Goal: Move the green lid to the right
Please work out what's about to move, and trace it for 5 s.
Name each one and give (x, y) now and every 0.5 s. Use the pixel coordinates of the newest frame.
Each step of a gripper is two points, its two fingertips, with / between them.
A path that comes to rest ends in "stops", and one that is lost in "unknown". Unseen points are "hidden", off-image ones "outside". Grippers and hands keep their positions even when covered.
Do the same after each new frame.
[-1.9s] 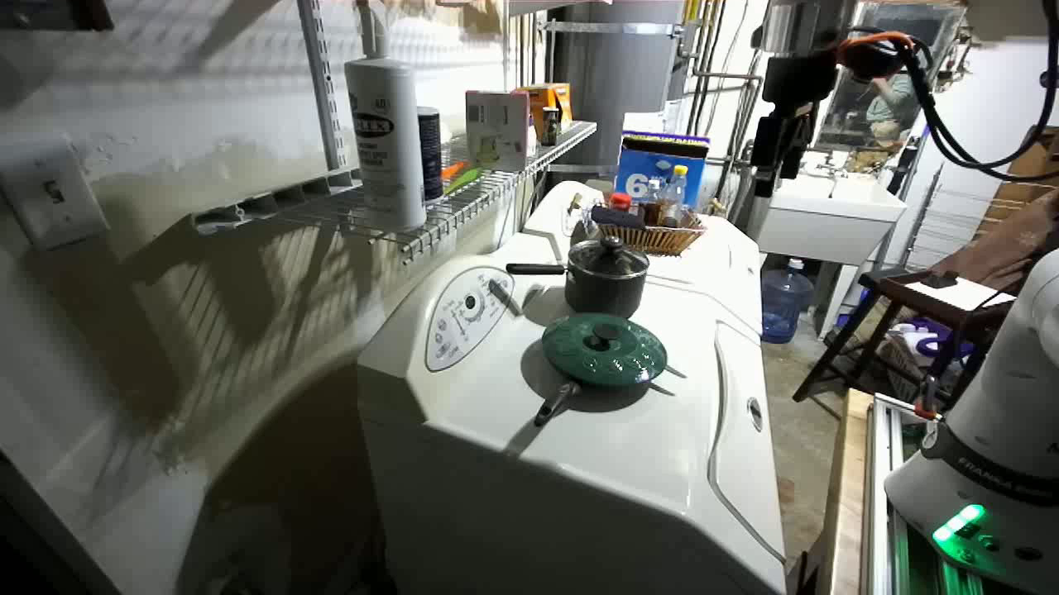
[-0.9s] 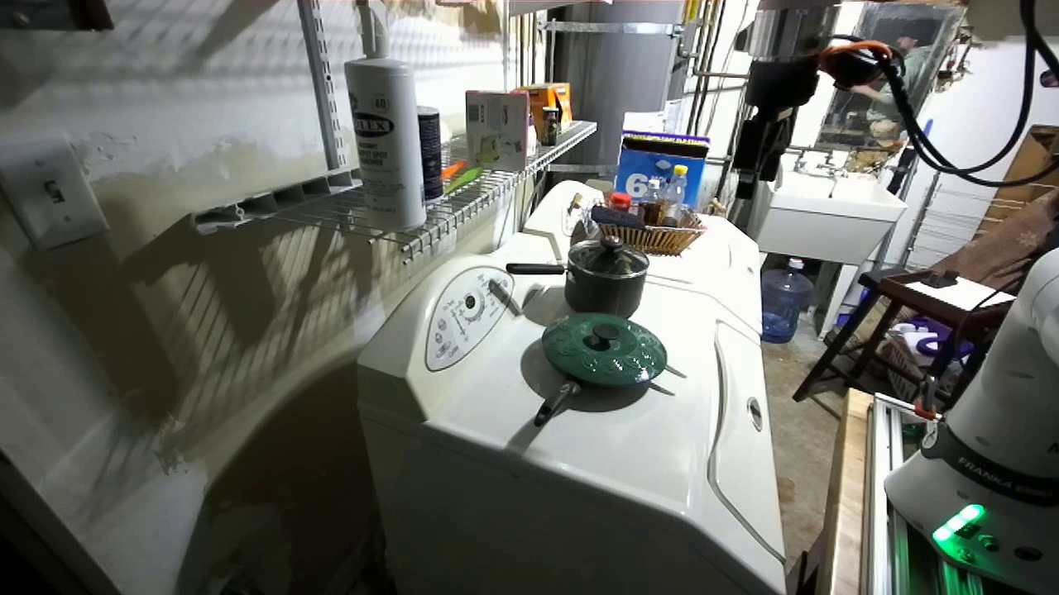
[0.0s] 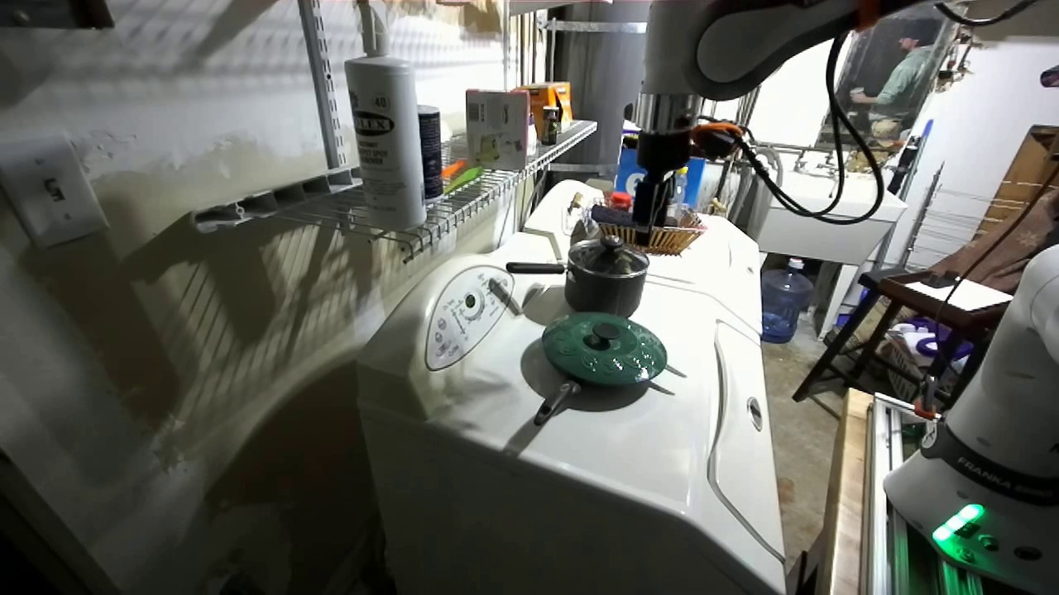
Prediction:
gripper: (658, 226)/(643, 244) (638, 236)/(625, 254) (639, 244)/(626, 262) (627, 277)/(618, 296) (609, 301)/(597, 318) (605, 310)/(590, 327) (607, 321)/(589, 339) (612, 323)/(592, 340) (616, 328)/(604, 340) stops

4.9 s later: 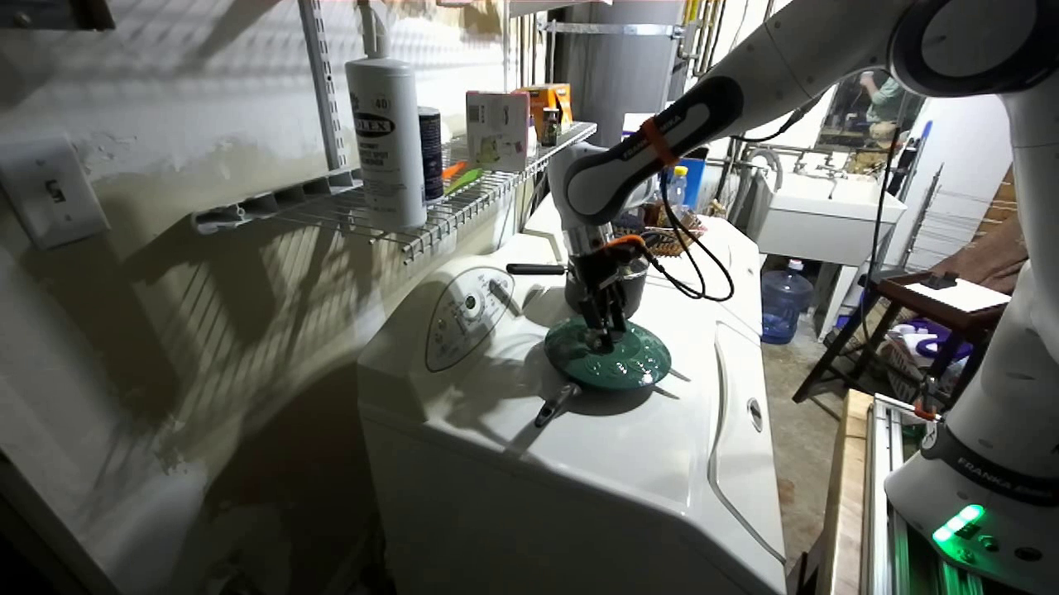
green lid: (607, 352) (610, 354) (612, 347) (615, 332) (623, 303) (633, 280) (644, 258) (648, 267) (664, 253) (682, 237) (685, 233)
gripper: (621, 331)/(609, 342) (622, 331)/(611, 344) (624, 327)/(612, 339) (627, 309)/(615, 321) (637, 277)/(624, 287) (654, 245)/(640, 253) (660, 238)/(647, 245) (665, 249)/(650, 256) (681, 238)/(663, 240) (698, 226)/(678, 224) (715, 213)/(693, 209)

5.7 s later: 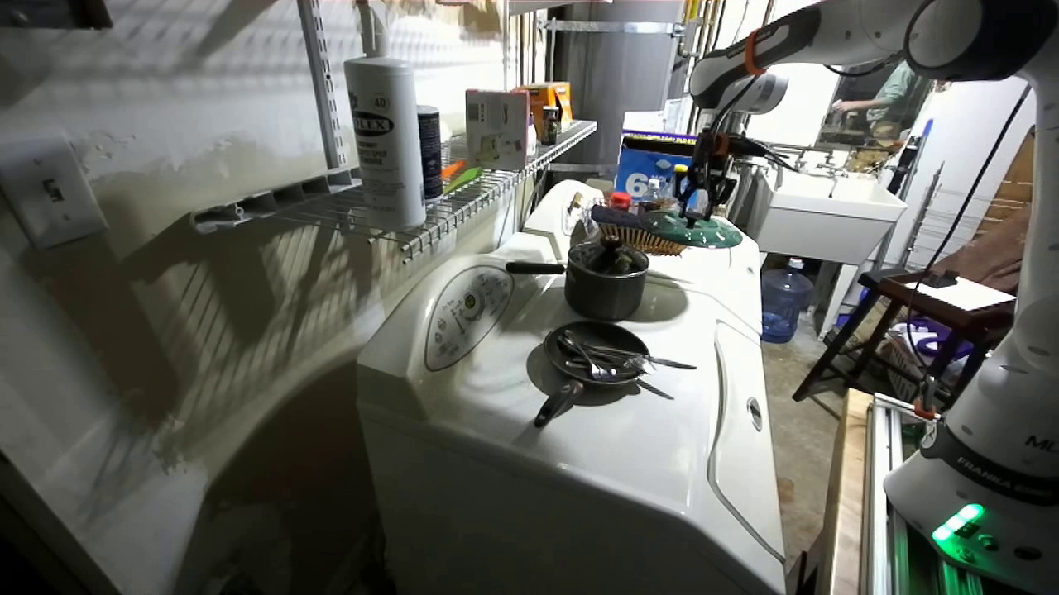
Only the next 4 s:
green lid: (688, 228) (685, 240) (678, 250) (668, 258) (658, 267) stops
gripper: (706, 221)/(684, 218) (702, 233)/(680, 231) (694, 243)/(672, 242) (685, 250)/(664, 249) (673, 258)/(653, 258) (667, 264)/(647, 263) (667, 254)/(641, 253) (674, 229)/(642, 229) (685, 210)/(656, 220)

